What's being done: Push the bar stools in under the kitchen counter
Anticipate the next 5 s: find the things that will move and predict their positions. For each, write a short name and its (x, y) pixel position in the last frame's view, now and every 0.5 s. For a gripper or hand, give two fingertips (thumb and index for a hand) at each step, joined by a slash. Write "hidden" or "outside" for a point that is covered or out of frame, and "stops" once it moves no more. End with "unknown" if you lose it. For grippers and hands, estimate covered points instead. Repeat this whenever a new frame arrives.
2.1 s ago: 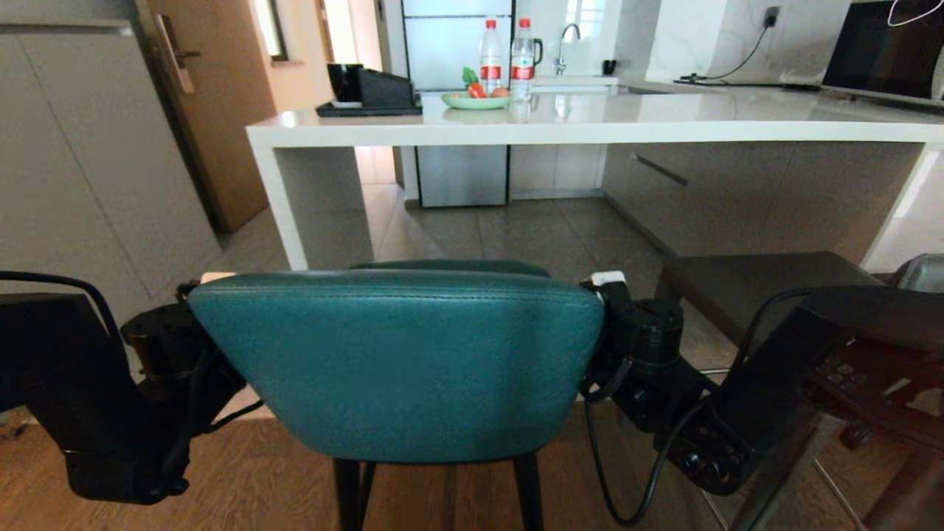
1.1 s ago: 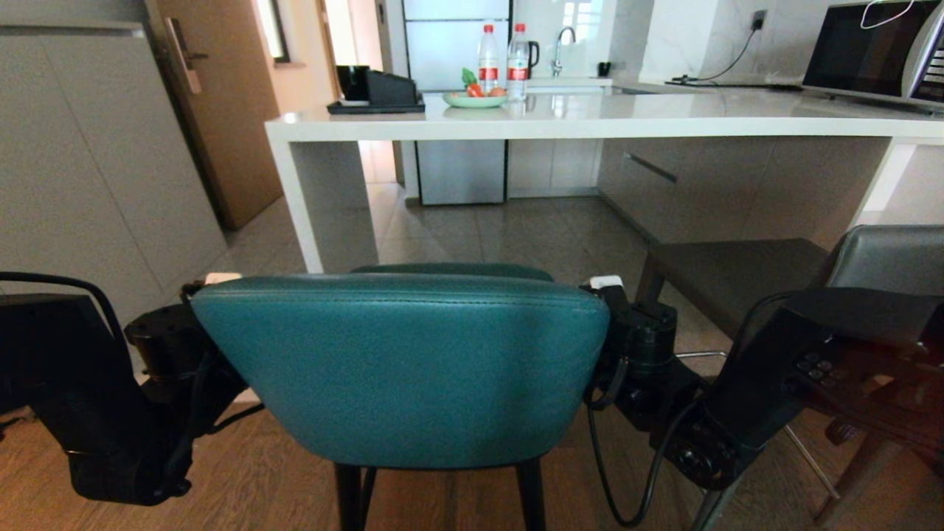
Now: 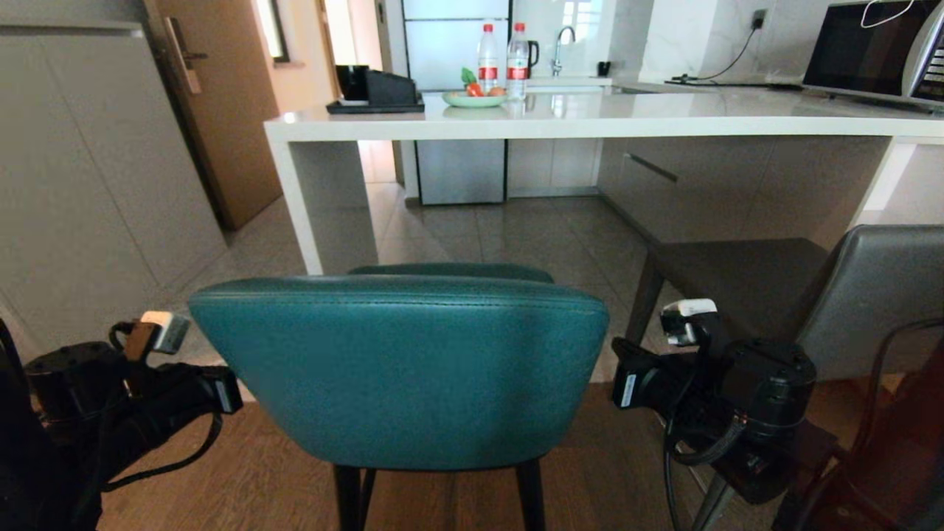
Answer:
teal bar stool: (413, 395) (422, 392) (426, 380) (434, 367) stops
hand on the left: outside outside outside outside outside outside (264, 79)/(260, 85) (308, 84)/(305, 89) outside outside outside
robot's left gripper: (256, 345)/(258, 345) (301, 331)/(303, 332) (314, 321)/(316, 321) (323, 304)/(325, 304) (316, 301)/(318, 301) (309, 288)/(311, 289) (293, 307)/(294, 307) (196, 298)/(198, 298) (106, 241)/(108, 241) outside outside
robot's right gripper: (616, 331)/(618, 331) (586, 326)/(588, 326) (562, 316)/(564, 315) (556, 312)/(558, 312) (556, 315)/(558, 315) (593, 318)/(595, 318) (639, 311)/(641, 311) (719, 285)/(722, 285) outside outside outside

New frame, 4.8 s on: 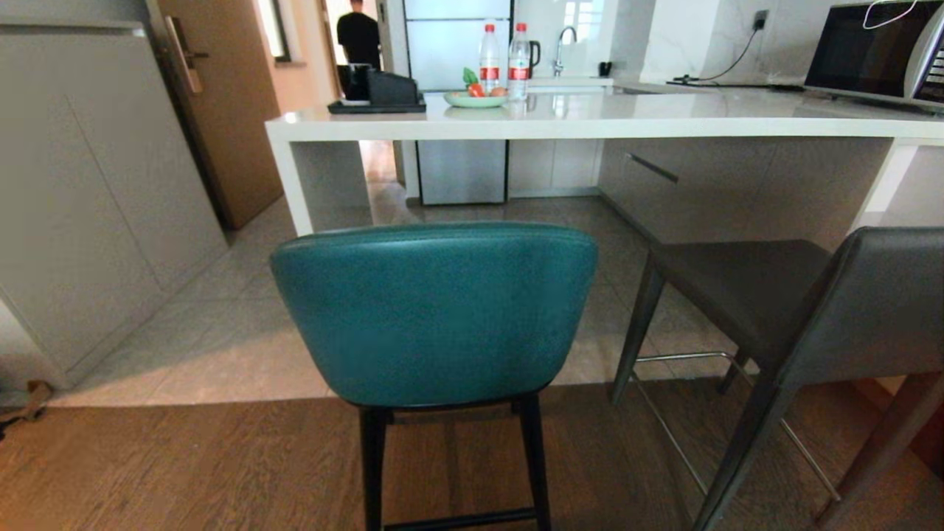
teal bar stool: (435, 364) (435, 364) (435, 364) (435, 364) (434, 368) (428, 391) stops
gray bar stool: (791, 361) (791, 361) (791, 361) (791, 361) (794, 366) (811, 392) stops
robot's left gripper: outside outside (61, 469)/(61, 473) (99, 402)/(100, 404) (109, 404)/(111, 405) (112, 405)/(114, 407) (122, 455)/(124, 457) outside outside outside outside

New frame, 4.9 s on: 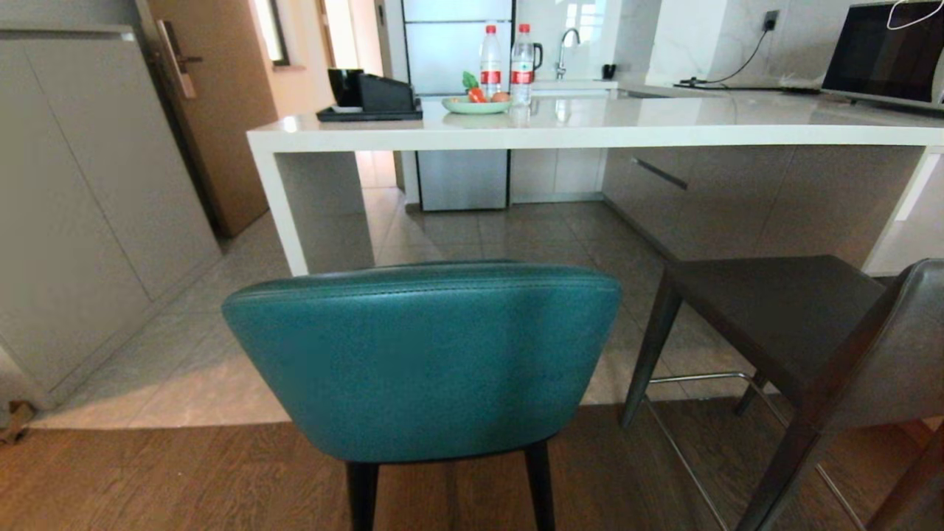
teal bar stool: (428, 391) (428, 391) (428, 391) (428, 391) (426, 391) (422, 392) (408, 392) (326, 392) (248, 392) (210, 392) (175, 392)
gray bar stool: (811, 392) (811, 392) (811, 392) (811, 392) (810, 392) (809, 392) (803, 392) (779, 392) (756, 392) (725, 392) (675, 392)

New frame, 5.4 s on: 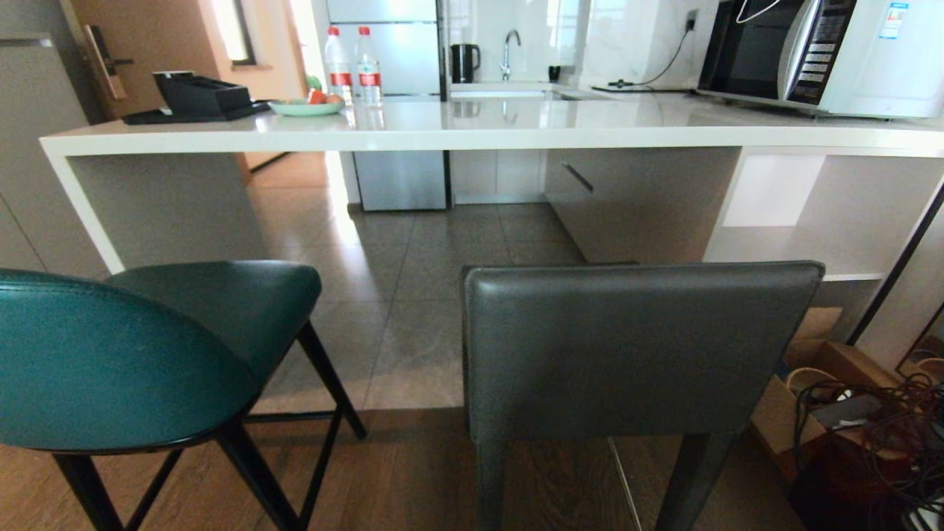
teal bar stool: (149, 392) (133, 392) (117, 392) (115, 392) (115, 392) (115, 392) (114, 393) (105, 403) (96, 414) stops
gray bar stool: (621, 392) (580, 393) (539, 394) (534, 394) (534, 394) (534, 394) (534, 395) (539, 404) (546, 417) stops
robot's left gripper: outside outside outside outside outside outside outside outside outside outside (19, 431)/(23, 432)

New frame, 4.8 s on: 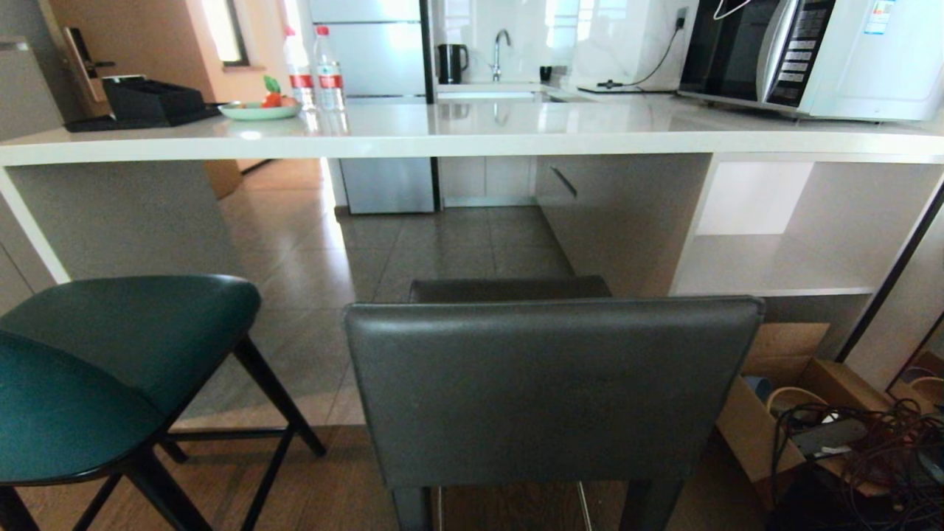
teal bar stool: (96, 414) (96, 414) (96, 414) (96, 414) (96, 414) (96, 414) (88, 426) (78, 440) (68, 454) stops
robot's left gripper: outside/(1, 526) (162, 339)/(165, 339) (305, 341)/(307, 342) (355, 357)/(357, 357) (374, 365)/(376, 365) (373, 362)/(375, 363) (371, 363)/(373, 364) (373, 366)/(375, 366) (372, 365)/(375, 366) (373, 367)/(375, 367) (372, 412)/(375, 413)
robot's right gripper: outside outside (813, 325)/(815, 325) (745, 356)/(747, 356) (719, 349)/(721, 349) (690, 355)/(692, 355) (691, 356)/(693, 356) (691, 356)/(693, 356) (689, 355)/(691, 354) (690, 357)/(692, 356) (682, 355)/(684, 354)

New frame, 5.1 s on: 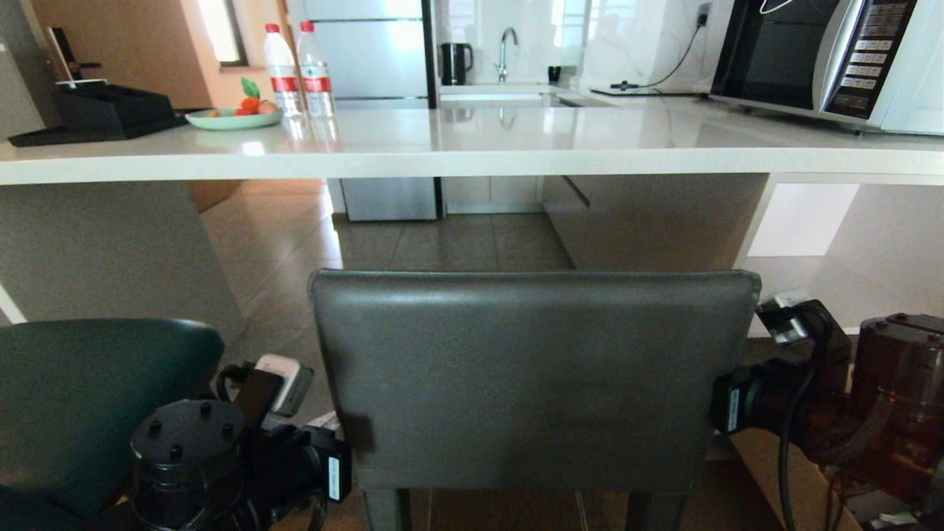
teal bar stool: (66, 453) (66, 450) (66, 450) (66, 450) (66, 450) (66, 450) (66, 450) (66, 450) (64, 453) (57, 463) (48, 482)
gray bar stool: (531, 406) (528, 405) (537, 410) (541, 403) (541, 394) (537, 386) (531, 379) (527, 374) (523, 369) stops
robot's left gripper: (374, 417)/(377, 418) (383, 440)/(386, 441) (382, 375)/(384, 376) (388, 367)/(390, 367) (395, 342)/(397, 343) (396, 328)/(398, 329) (393, 311)/(395, 311) (397, 302)/(399, 302) stops
robot's right gripper: (678, 352)/(680, 351) (656, 347)/(658, 347) (676, 369)/(678, 368) (677, 362)/(679, 362) (669, 348)/(671, 347) (656, 331)/(658, 331) (651, 317)/(653, 316) (643, 310)/(645, 310) (632, 305)/(634, 305) stops

